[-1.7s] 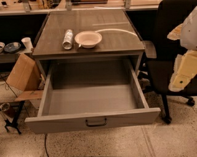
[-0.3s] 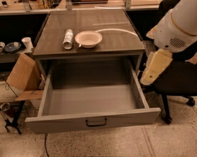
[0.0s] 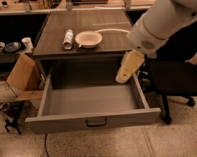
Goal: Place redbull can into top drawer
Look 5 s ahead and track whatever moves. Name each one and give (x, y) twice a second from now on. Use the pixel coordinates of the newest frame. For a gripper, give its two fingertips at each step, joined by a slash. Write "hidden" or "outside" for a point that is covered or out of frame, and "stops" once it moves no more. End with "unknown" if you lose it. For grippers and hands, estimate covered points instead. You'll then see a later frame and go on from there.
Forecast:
robot gripper: (120, 81)/(127, 36) (100, 78)/(112, 38) (93, 78)/(107, 40) (90, 77)/(103, 40) (83, 70)/(94, 37) (77, 63)/(86, 33) (71, 55)/(78, 29) (64, 54)/(70, 29) (62, 54)/(67, 29) (66, 53)/(71, 31) (67, 52)/(73, 31)

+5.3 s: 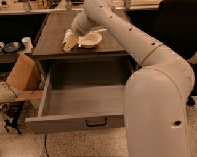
silver and blue Red Bull can: (68, 40) (68, 40) (68, 40) (68, 40) (68, 40) (68, 40) (68, 40) (62, 38) (48, 35) stops
robot gripper: (66, 50)/(73, 30) (64, 48)/(70, 30) (63, 48)/(69, 30) (62, 48)/(68, 30) (63, 48)/(69, 31) (64, 49)/(69, 32) (64, 50)/(70, 32) (65, 47)/(68, 34) (66, 41)/(65, 38) (66, 39)/(65, 37) (66, 38)/(65, 37)

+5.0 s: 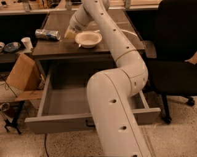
silver and blue Red Bull can: (48, 35) (48, 34) (48, 34) (48, 35) (48, 34) (48, 34) (48, 34) (46, 35) (47, 36) (53, 35) (63, 33)
robot gripper: (66, 38)/(65, 37) (65, 40)/(65, 35) (62, 45)/(66, 29) (57, 42)/(63, 25) (51, 41)/(58, 25) (47, 43)/(54, 27) (44, 45)/(50, 30) (45, 42)/(49, 33) (47, 41)/(50, 33) (53, 40)/(55, 33) (62, 39)/(66, 31)

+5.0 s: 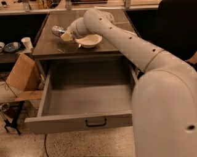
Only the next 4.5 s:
silver and blue Red Bull can: (63, 33) (70, 32) (77, 31) (82, 34) (83, 44) (84, 58) (84, 72) (84, 89) (85, 94) (86, 96)
robot gripper: (62, 39)/(66, 31) (70, 38)/(73, 30) (75, 38)/(79, 30) (80, 40)/(84, 32) (83, 50)/(86, 41) (85, 64)/(88, 54) (87, 78)/(90, 67) (88, 93)/(89, 82) (89, 98)/(90, 88) (90, 100)/(91, 89)

